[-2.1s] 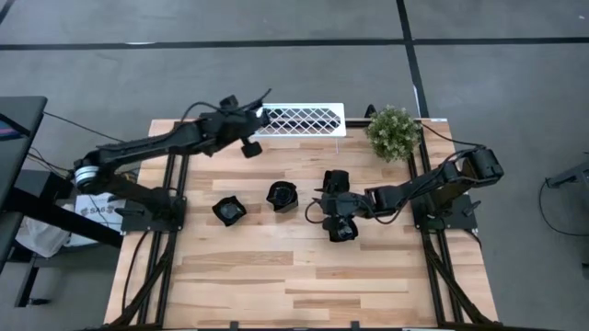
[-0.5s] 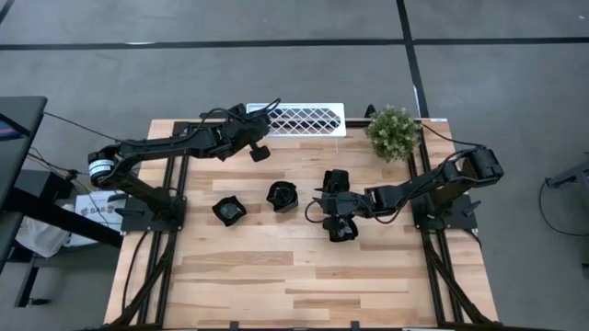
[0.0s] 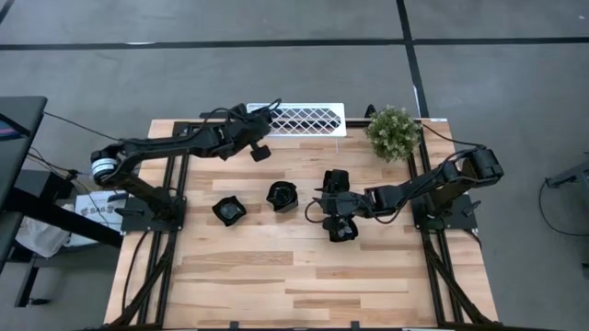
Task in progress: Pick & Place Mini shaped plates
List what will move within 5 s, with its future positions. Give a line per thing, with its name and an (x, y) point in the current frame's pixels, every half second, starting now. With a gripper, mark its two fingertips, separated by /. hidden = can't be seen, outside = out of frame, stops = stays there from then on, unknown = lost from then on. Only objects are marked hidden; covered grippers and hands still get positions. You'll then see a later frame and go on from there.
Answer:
robot's left gripper: (261, 125)/(261, 126) (260, 123)/(260, 124) (262, 121)/(262, 122) (263, 120)/(263, 122) (263, 115)/(264, 116) (254, 102)/(255, 103) (256, 100)/(257, 101) (260, 95)/(261, 97) (261, 96)/(261, 97) (255, 92)/(256, 93) (251, 87)/(252, 88)

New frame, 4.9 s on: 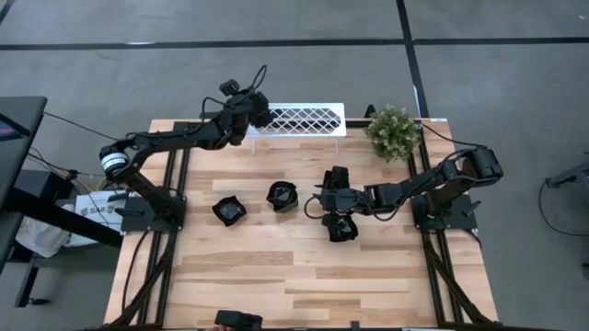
robot's left gripper: (251, 88)/(252, 89) (264, 94)/(265, 95) (260, 95)/(261, 97) (255, 91)/(256, 92) (253, 88)/(254, 90) (259, 92)/(260, 93) (261, 91)/(262, 93) (264, 96)/(264, 97) (262, 89)/(262, 90) (257, 90)/(258, 91) (252, 169)/(253, 171)
robot's right gripper: (313, 194)/(314, 187) (313, 194)/(314, 187) (313, 194)/(314, 187) (313, 194)/(314, 187) (313, 194)/(314, 187) (313, 194)/(314, 186) (313, 192)/(315, 185) (313, 189)/(315, 182) (313, 189)/(315, 182) (314, 190)/(316, 183) (324, 193)/(326, 186)

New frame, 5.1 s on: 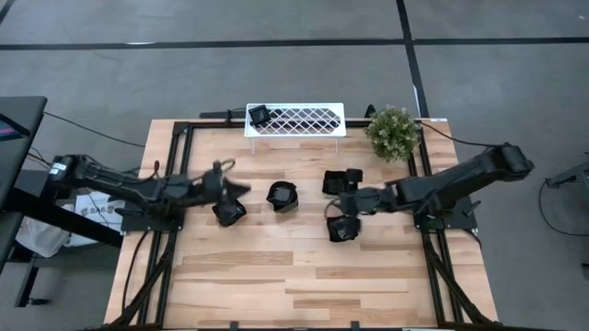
robot's left gripper: (251, 187)/(251, 189) (246, 209)/(246, 211) stops
robot's right gripper: (330, 203)/(331, 195) (327, 212)/(325, 204) (303, 213)/(299, 206) (284, 193)/(282, 186) (287, 179)/(287, 173) (286, 182)/(285, 176) (287, 186)/(287, 180) (289, 188)/(288, 182) (289, 187)/(289, 184) (289, 186)/(289, 185) (286, 181)/(286, 180)

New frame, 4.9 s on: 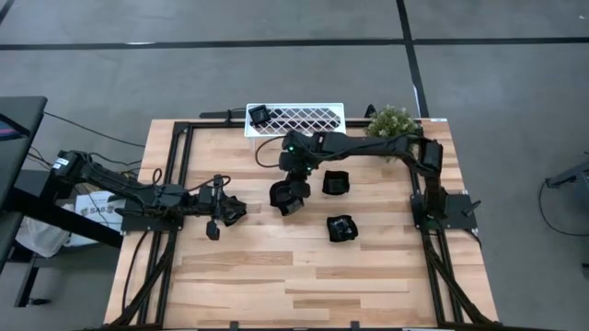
black leaf-shaped plate: (283, 193) (286, 169) (302, 127) (323, 110) (329, 114) stops
robot's left gripper: (246, 205)/(246, 207) (246, 205)/(246, 207) (246, 205)/(246, 207) (246, 205)/(246, 207) (246, 205)/(246, 207) (246, 205)/(246, 207) (246, 205)/(246, 207) (246, 204)/(246, 206) (242, 180)/(243, 182) (234, 156)/(234, 157) (228, 141)/(229, 142)
robot's right gripper: (286, 181)/(286, 181) (287, 166)/(287, 166) (317, 110)/(317, 110) (339, 98)/(339, 98) (339, 108)/(339, 108) (338, 109)/(338, 109) (339, 110)/(340, 107) (341, 95)/(342, 92) (345, 135)/(346, 131) (349, 160)/(350, 156) (352, 166)/(353, 162)

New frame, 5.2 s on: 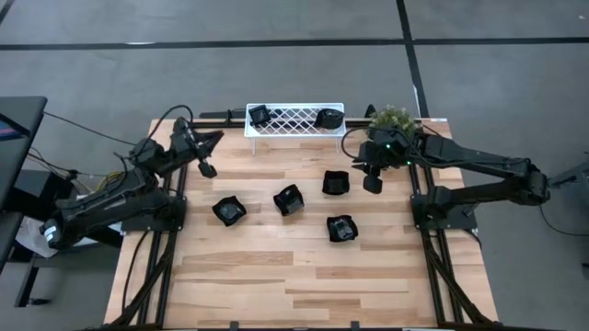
black rounded mini plate: (342, 227) (342, 227) (342, 227) (342, 227) (342, 227) (342, 227) (342, 227) (341, 230) (338, 218) (332, 178) (327, 138)
black square bowl: (342, 229) (342, 229) (342, 229) (342, 229) (342, 229) (342, 229) (342, 229) (341, 232) (339, 237) stops
robot's left gripper: (223, 131)/(224, 133) (230, 137)/(231, 138) (237, 142)/(238, 144) (238, 146)/(239, 147) stops
robot's right gripper: (352, 166)/(353, 162) (350, 178)/(351, 175) (351, 214)/(353, 211) (355, 225)/(357, 223) (354, 232)/(360, 227) (354, 231)/(360, 225) (354, 233)/(360, 228) (355, 232)/(359, 229) (353, 230)/(353, 230) (354, 213)/(354, 213) (342, 141)/(342, 141)

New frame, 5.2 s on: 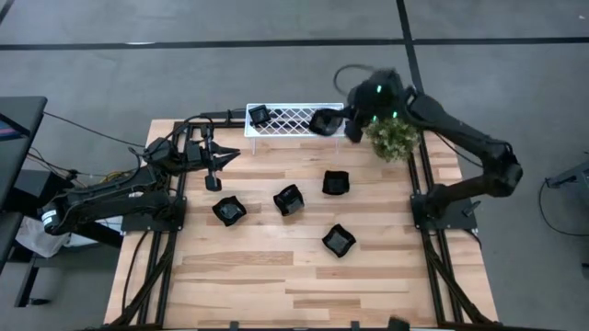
robot's left gripper: (239, 150)/(240, 152) (240, 150)/(240, 152) (240, 152)/(240, 154) (240, 151)/(240, 153) (240, 147)/(240, 149) (234, 144)/(235, 145) (222, 172)/(222, 173) (213, 187)/(214, 188) (221, 195)/(222, 196) (219, 205)/(220, 206) (219, 206)/(219, 207)
robot's right gripper: (336, 114)/(336, 114) (345, 108)/(345, 108) (343, 109)/(343, 109) (342, 108)/(343, 106) (336, 100)/(337, 95) (325, 116)/(325, 111) (322, 134)/(321, 129) (316, 148)/(316, 143) stops

